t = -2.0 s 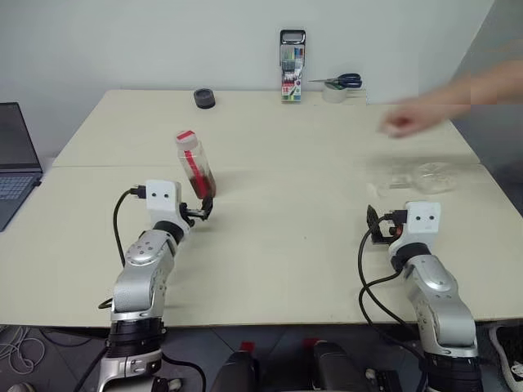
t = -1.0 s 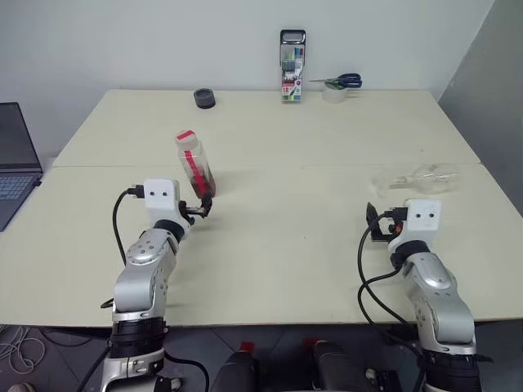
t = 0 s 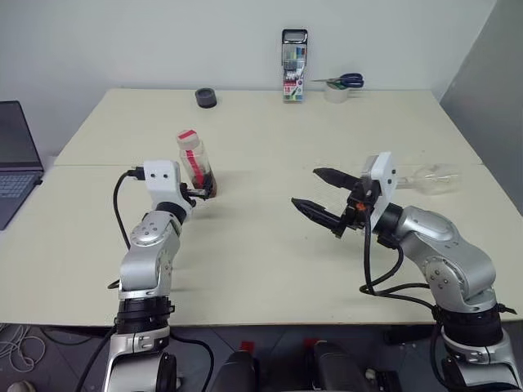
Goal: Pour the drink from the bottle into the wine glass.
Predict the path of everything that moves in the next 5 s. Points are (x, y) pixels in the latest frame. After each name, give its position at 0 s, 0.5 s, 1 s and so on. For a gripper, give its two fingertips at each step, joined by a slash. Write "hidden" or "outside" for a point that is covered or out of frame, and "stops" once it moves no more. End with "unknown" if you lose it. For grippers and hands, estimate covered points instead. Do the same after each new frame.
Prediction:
clear bottle with drink: (198, 166) (197, 166) (197, 166) (197, 166) (197, 167) (197, 167) (196, 167) (209, 168) (233, 169) (271, 184) (285, 192)
white bottle cap with red tape: (188, 138) (187, 138) (186, 138) (186, 139) (186, 140) (186, 139) (185, 139) (201, 140) (230, 142) (273, 155) (289, 163)
left gripper: (166, 173)/(210, 173) (168, 163)/(212, 163) (171, 153)/(214, 152) (173, 149)/(210, 147) (176, 147)/(205, 146) (168, 149)/(209, 148) (175, 150)/(206, 149) (194, 150)/(220, 152) (222, 150)/(246, 157) (267, 164)/(288, 174) (292, 172)/(302, 190)
right gripper: (291, 199)/(313, 171) (293, 193)/(317, 167) (295, 187)/(320, 164) (296, 185)/(322, 162) (297, 184)/(323, 162) (294, 180)/(321, 159) (295, 180)/(322, 159) (293, 175)/(320, 153) (289, 167)/(316, 143) (289, 141)/(320, 126) (279, 167)/(306, 145)

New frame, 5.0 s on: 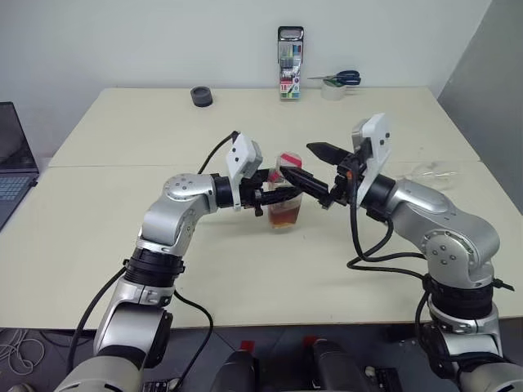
clear bottle with drink: (285, 192) (290, 189) (291, 189) (290, 187) (289, 186) (290, 189) (294, 187) (295, 184) stops
white bottle cap with red tape: (289, 163) (294, 159) (295, 158) (294, 155) (291, 152) (292, 154) (297, 152) (298, 150) stops
left gripper: (292, 172)/(302, 190) (297, 170)/(308, 188) (297, 168)/(309, 186) (299, 167)/(309, 185) (302, 167)/(308, 187) (303, 170)/(309, 191) (307, 169)/(313, 188) (308, 166)/(315, 185) stops
right gripper: (279, 167)/(306, 145) (270, 164)/(297, 142) (278, 155)/(295, 142) (280, 152)/(292, 138) (279, 152)/(286, 135) (280, 150)/(292, 130) (283, 141)/(310, 116) (281, 144)/(307, 120) (283, 150)/(301, 130) (287, 156)/(299, 136) (286, 156)/(304, 131)

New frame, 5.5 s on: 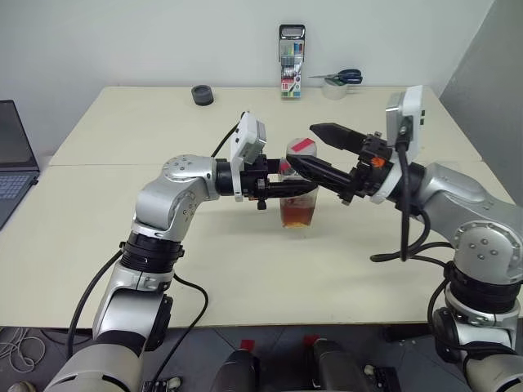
white bottle cap with red tape: (302, 149) (302, 147) (302, 147) (306, 154) (306, 152) (309, 147) (309, 148) (308, 147) (282, 153) (278, 155) (278, 155)
right gripper: (286, 156)/(310, 127) (279, 157)/(306, 123) (287, 149)/(299, 131) (295, 160)/(297, 140) (311, 172)/(319, 142) (292, 154)/(316, 122) (292, 157)/(316, 124) (305, 163)/(328, 131) (306, 166)/(326, 134) (297, 154)/(320, 123) (297, 156)/(319, 125)

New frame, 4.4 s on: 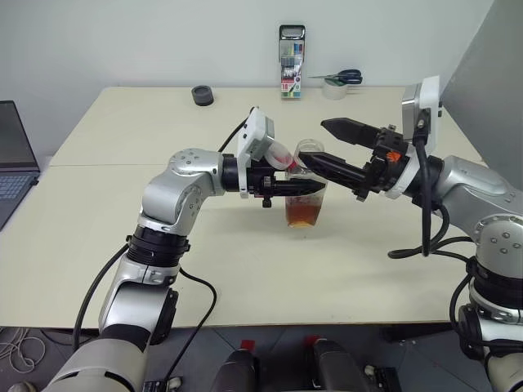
clear bottle with drink: (306, 185) (306, 185) (306, 185) (306, 185) (291, 171) (232, 153) (203, 161) (173, 170) (168, 171) stops
white bottle cap with red tape: (278, 155) (278, 155) (278, 155) (278, 155) (266, 148) (207, 140) hidden hidden hidden hidden hidden
left gripper: (319, 166)/(326, 185) (319, 166)/(326, 185) (319, 166)/(326, 185) (319, 166)/(326, 185) (296, 152)/(307, 168) (219, 134)/(247, 140) (187, 143)/(214, 146) (156, 152)/(182, 153) (145, 154)/(179, 155) (141, 158)/(183, 159) (141, 171)/(183, 173)
right gripper: (297, 154)/(320, 122) (297, 156)/(319, 125) (297, 156)/(319, 125) (297, 156)/(320, 125) (296, 156)/(319, 125) (284, 185)/(302, 147) (280, 183)/(298, 145) (275, 182)/(293, 143) stops

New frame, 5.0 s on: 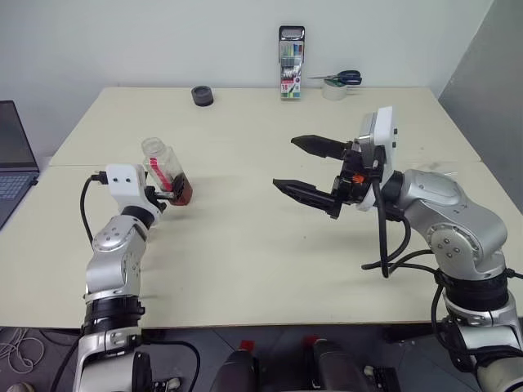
clear bottle with drink: (168, 171) (170, 171) (169, 172) (163, 174) (161, 175) (161, 175) (171, 173) (174, 172) (168, 175) (153, 179) (154, 177)
white bottle cap with red tape: hidden hidden (133, 228) hidden hidden hidden hidden hidden hidden (114, 237) hidden
clear wine glass: (418, 178) (420, 180) (418, 180) (412, 176) (410, 176) (408, 176) (409, 155) (398, 164) (362, 165) (282, 145) (262, 153)
left gripper: (141, 171)/(183, 173) (165, 196)/(202, 202) (214, 198)/(241, 218) (260, 193)/(276, 224) (263, 192)/(278, 224) (263, 190)/(277, 223) (262, 199)/(276, 232) (256, 200)/(273, 232) (236, 203)/(258, 230) (197, 207)/(230, 226) (170, 212)/(209, 226)
right gripper: (272, 180)/(291, 140) (290, 186)/(314, 156) (355, 174)/(374, 171) (393, 163)/(401, 180) (393, 159)/(399, 179) (390, 158)/(395, 176) (385, 164)/(397, 171) (383, 180)/(393, 181) (352, 182)/(360, 181) (274, 165)/(281, 163) (255, 172)/(263, 169)

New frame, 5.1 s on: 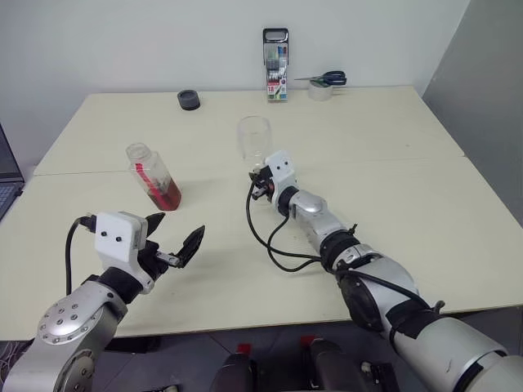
clear wine glass: (258, 154) (258, 156) (259, 165) (260, 167) (261, 168) (263, 168) stops
left gripper: (165, 213)/(205, 225) (171, 209)/(210, 222) (172, 207)/(210, 220) (172, 205)/(210, 218) (173, 205)/(210, 218) (151, 203)/(189, 211) (136, 181)/(175, 189) (140, 170)/(176, 179) (142, 165)/(178, 174) (153, 164)/(187, 172) (155, 164)/(179, 169)
right gripper: (252, 174)/(259, 171) (252, 175)/(260, 171) (254, 181)/(262, 178) (247, 188)/(275, 173) (267, 193)/(291, 176) (298, 209)/(311, 174) (298, 211)/(312, 171) (297, 208)/(313, 168) (298, 206)/(316, 168) (299, 202)/(317, 166) (299, 199)/(319, 164)

